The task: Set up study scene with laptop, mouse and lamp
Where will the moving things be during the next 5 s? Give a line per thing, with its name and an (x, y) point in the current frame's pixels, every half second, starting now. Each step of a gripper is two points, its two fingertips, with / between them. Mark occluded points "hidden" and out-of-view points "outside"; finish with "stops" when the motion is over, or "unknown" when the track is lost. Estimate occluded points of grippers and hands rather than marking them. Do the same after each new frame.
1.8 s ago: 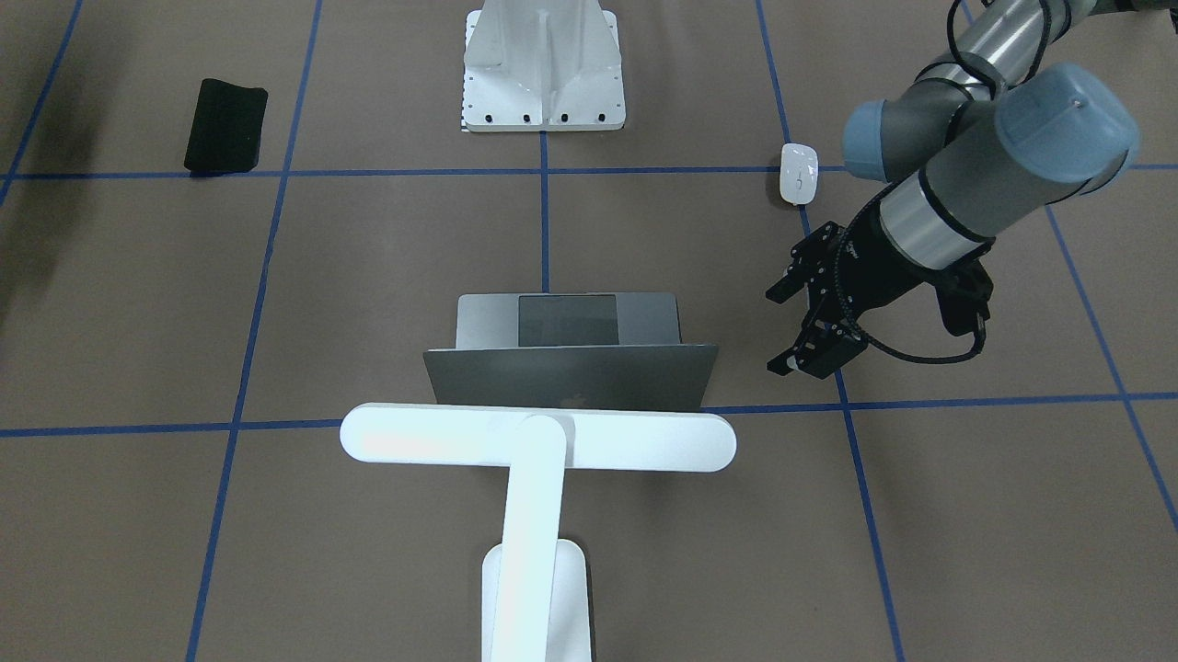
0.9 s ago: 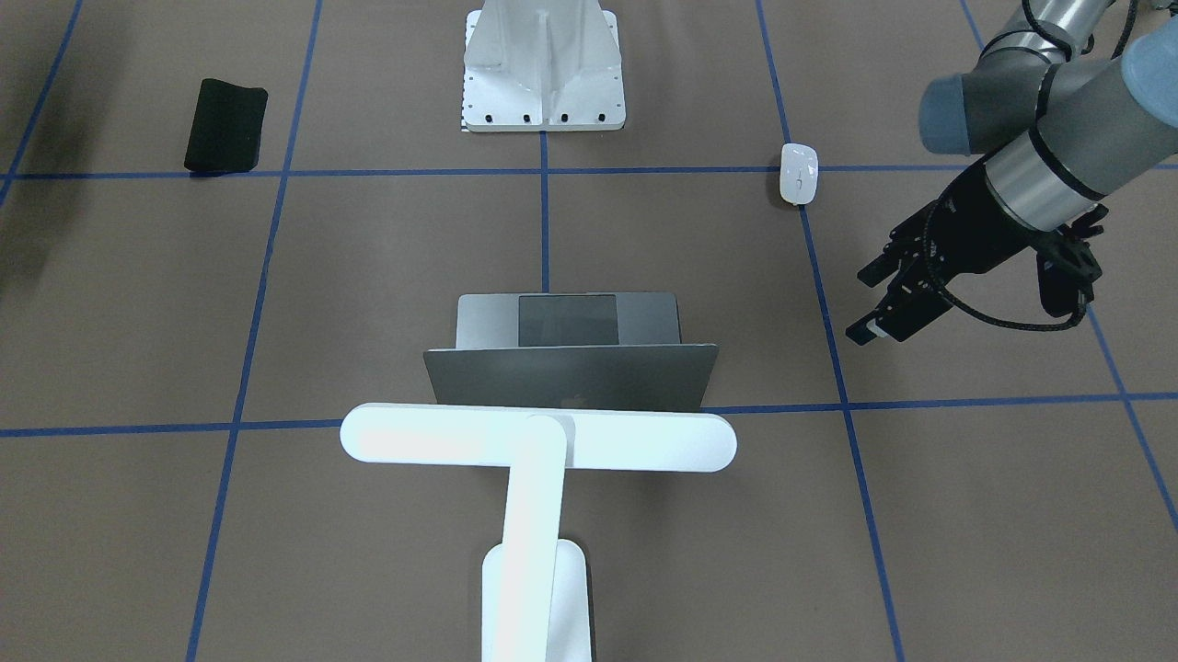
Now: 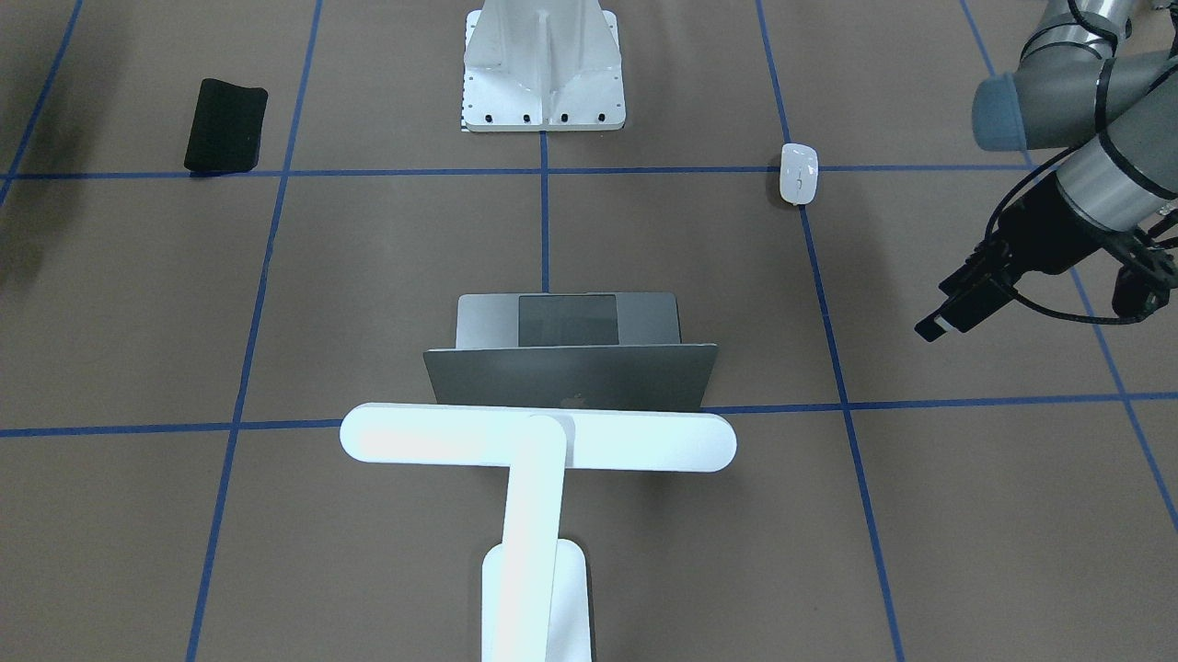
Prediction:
robot's left gripper: (943, 295)/(920, 334) (1026, 297)/(992, 324) (1083, 272)/(1035, 288) (1107, 244)/(1054, 254) (1108, 216)/(1053, 224) (1111, 207)/(1056, 213) (1114, 204)/(1057, 208) stops
robot's right gripper: outside outside outside outside outside (3, 166)/outside (36, 158)/outside (75, 155)/(27, 179) (103, 151)/(59, 175) (156, 155)/(111, 176) (207, 160)/(162, 179)

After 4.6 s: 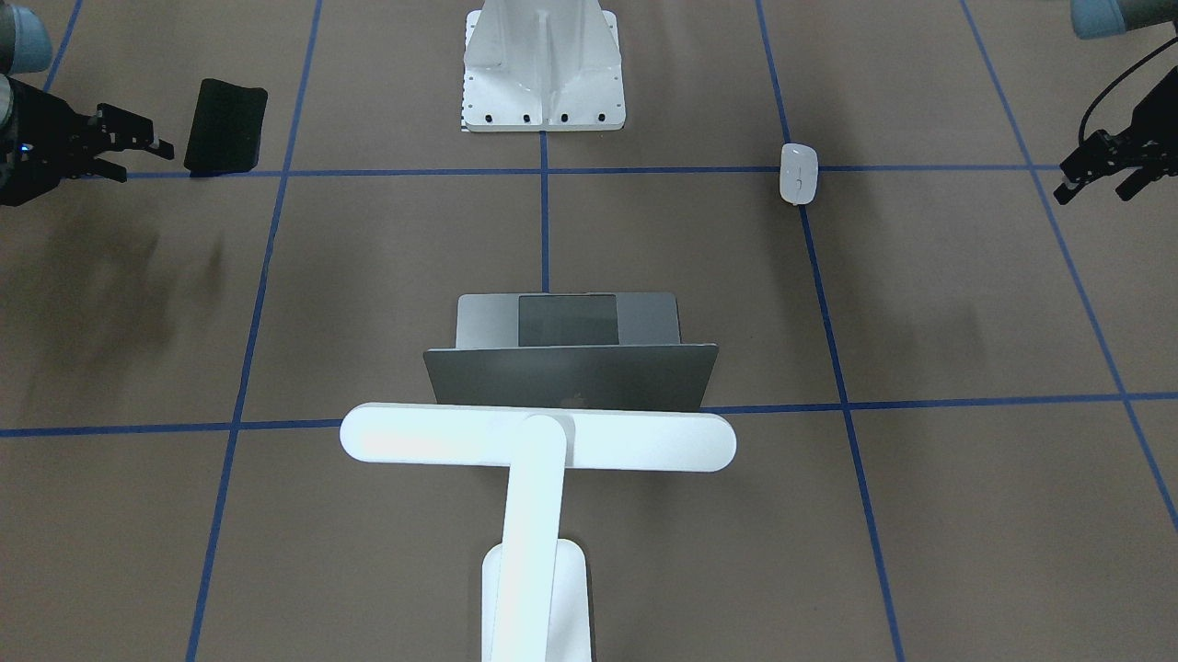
black mouse pad: (226, 127) (226, 127) (226, 127) (226, 127) (226, 127) (226, 127) (227, 127) (235, 124) (245, 121) (257, 121) (271, 123)
robot's right gripper: (171, 157)/(127, 178) (208, 160)/(162, 178) (199, 156)/(151, 171) (201, 145)/(154, 160) (223, 142)/(175, 155) (232, 142)/(184, 154) (232, 142)/(193, 152) (225, 144)/(215, 147) (227, 142)/(219, 145) (244, 142)/(236, 144) (250, 142)/(244, 144)

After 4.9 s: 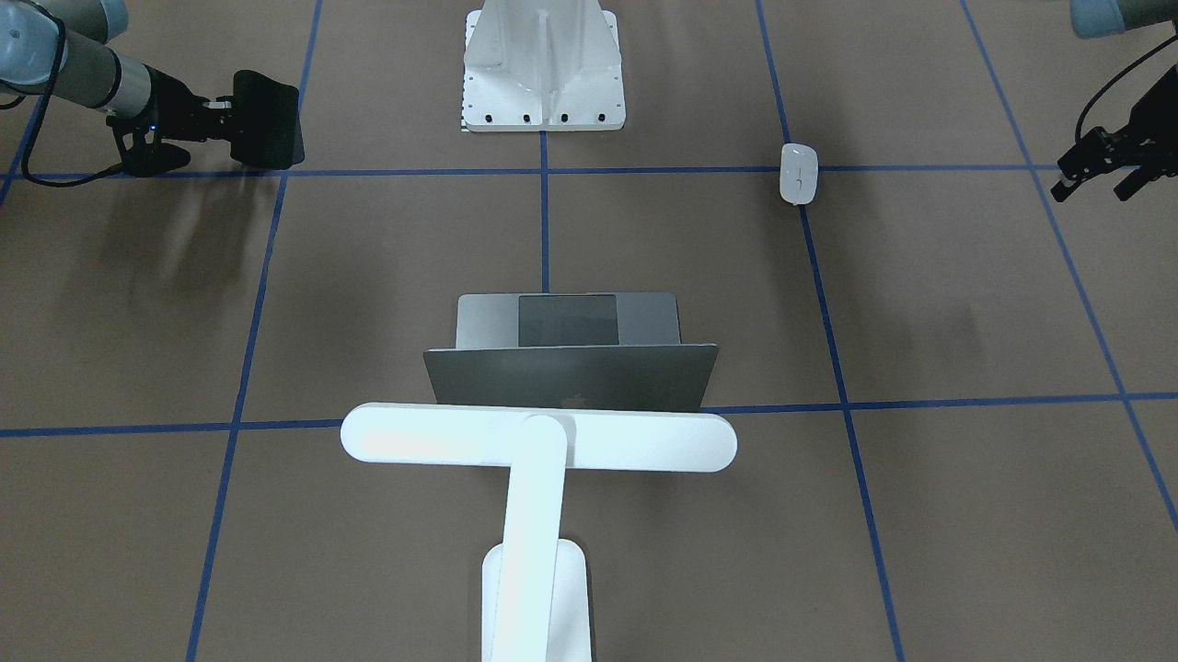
black mouse pad: (267, 121) (284, 128) (303, 136) (324, 148) (343, 163) (351, 180) (345, 198) (348, 214) (351, 230) (340, 243) (341, 264)
robot's right gripper: (250, 141)/(243, 143) (259, 144)/(255, 146) (288, 152)/(284, 153) (311, 163)/(308, 164) (330, 177)/(327, 178) (335, 192)/(333, 193) (320, 211)/(319, 211) (331, 228)/(330, 227) (332, 241)/(330, 241) (315, 255)/(313, 255) (316, 259)/(315, 258)

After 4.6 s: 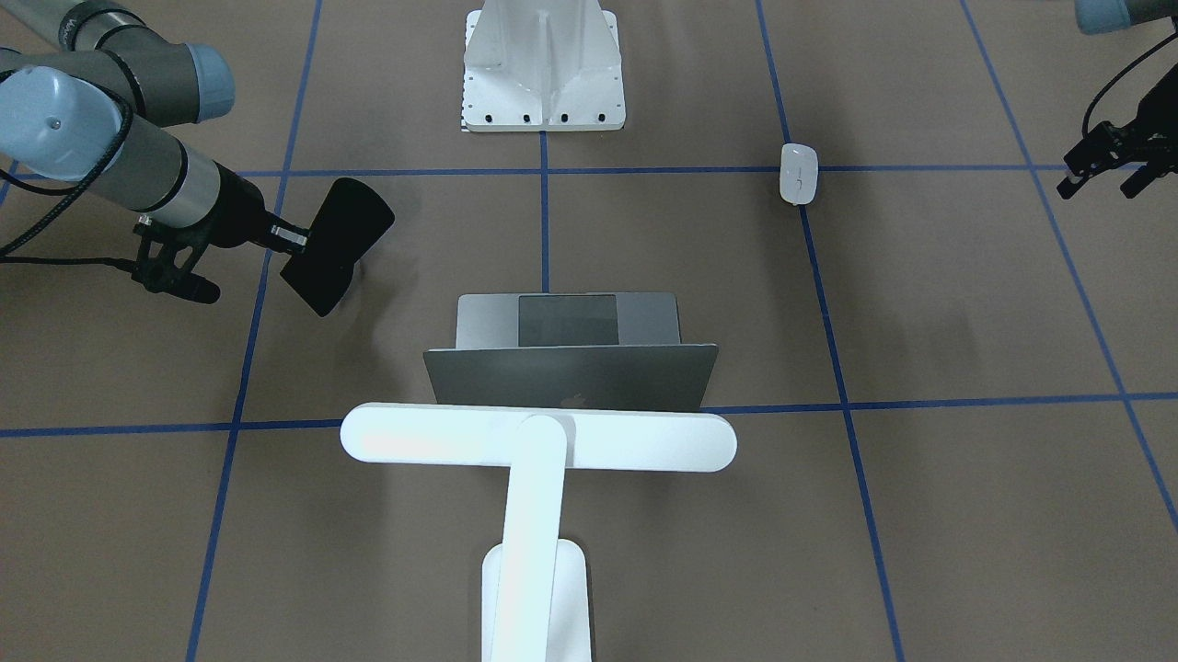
black mouse pad: (337, 246) (342, 269) (348, 291) (351, 308) stops
robot's left gripper: (1123, 194)/(1064, 195) (1124, 194)/(1064, 194) (1124, 194)/(1065, 194) (1124, 194)/(1065, 194) (1124, 193)/(1064, 193) (1124, 193)/(1065, 194) (1123, 194)/(1064, 195) (1109, 191)/(1051, 189) (1088, 188)/(1033, 182) (1052, 198)/(999, 193) (964, 214)/(909, 210)
robot's right gripper: (314, 258)/(313, 257) (314, 257)/(313, 257) (306, 256)/(305, 256) (329, 266)/(294, 248) (343, 267)/(282, 237) (361, 264)/(299, 237) (358, 267)/(293, 245) (302, 279)/(231, 267) (237, 281)/(162, 278) (169, 271)/(92, 278) (130, 263)/(53, 277)

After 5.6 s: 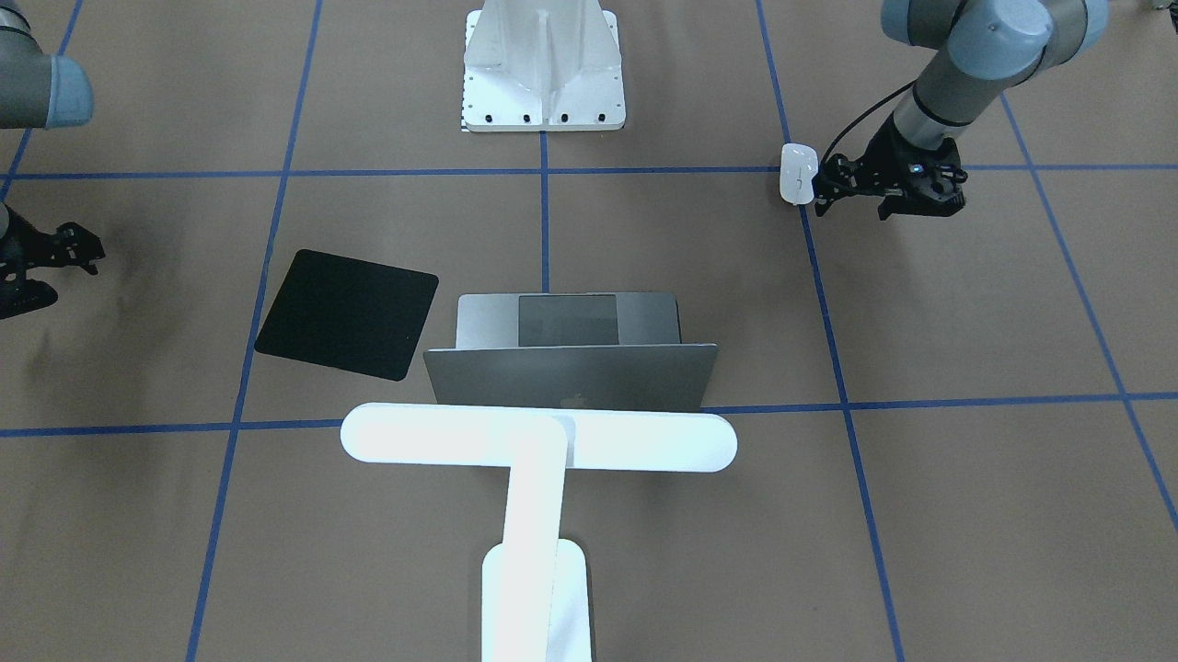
white computer mouse: (799, 173) (799, 173) (799, 173) (799, 173) (801, 174) (802, 174) (797, 172) (786, 168) (776, 164) (732, 161) (683, 159)
robot's left gripper: (879, 217)/(821, 214) (840, 202)/(783, 195) (832, 192)/(776, 185) (823, 183)/(768, 174) (828, 178)/(774, 169) (828, 176)/(778, 168) (817, 175)/(782, 169) (812, 168)/(777, 162) (794, 163)/(758, 157) (736, 159)/(699, 154) (698, 154)/(660, 151)
robot's right gripper: (90, 271)/(14, 292) (50, 274)/outside (37, 270)/outside (33, 271)/outside (33, 271)/outside (11, 270)/outside outside outside stops

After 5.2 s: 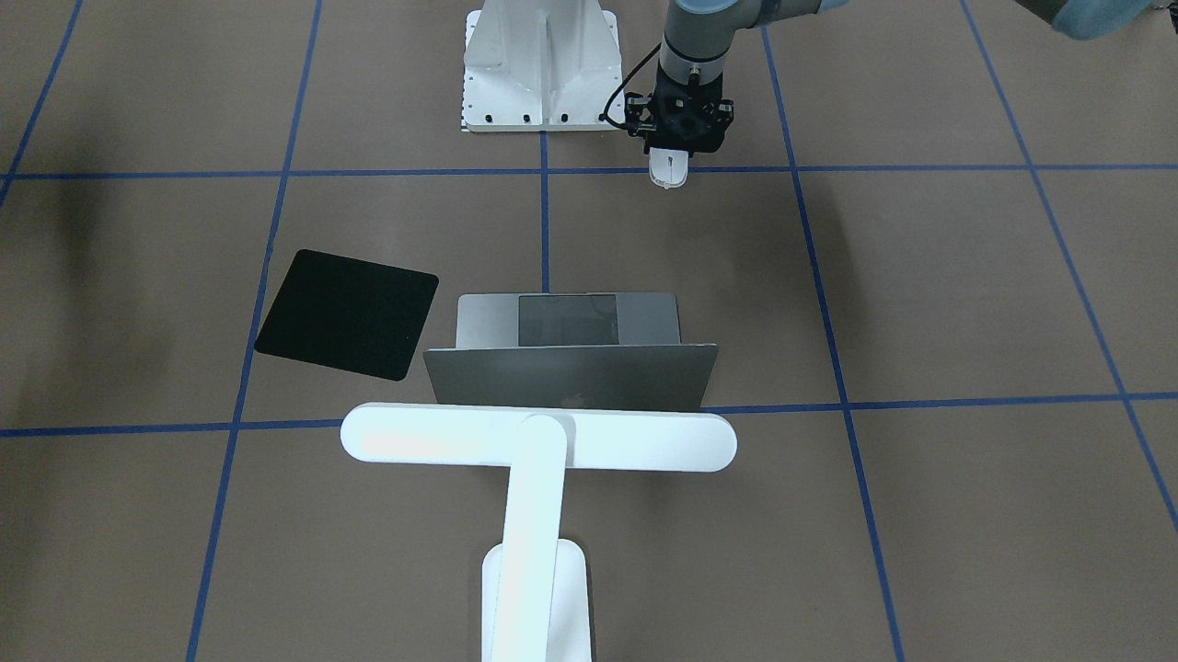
white computer mouse: (668, 158) (631, 163) (580, 173) (523, 184) (471, 197) (424, 212) (379, 227) (373, 240) (369, 254) (375, 270) (381, 287)
robot's left gripper: (687, 155)/(649, 152) (648, 159)/(610, 156) (604, 167)/(565, 164) (546, 181)/(505, 179) (487, 184)/(445, 184) (446, 203)/(402, 202) (400, 224)/(355, 223) (389, 245)/(345, 243) (390, 255)/(346, 254) (392, 262)/(348, 262) (403, 259)/(338, 259)

